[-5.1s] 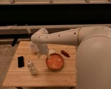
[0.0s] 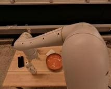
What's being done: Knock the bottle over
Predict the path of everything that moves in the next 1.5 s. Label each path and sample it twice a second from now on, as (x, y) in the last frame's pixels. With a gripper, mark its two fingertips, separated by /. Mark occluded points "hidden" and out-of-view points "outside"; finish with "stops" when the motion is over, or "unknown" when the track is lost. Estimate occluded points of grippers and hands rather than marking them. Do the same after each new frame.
white plastic bottle: (31, 68) (31, 68) (32, 68) (29, 69)
robot's right gripper: (30, 64)/(41, 59) (30, 64)/(41, 59) (31, 64)/(41, 59) (28, 65)/(39, 60)

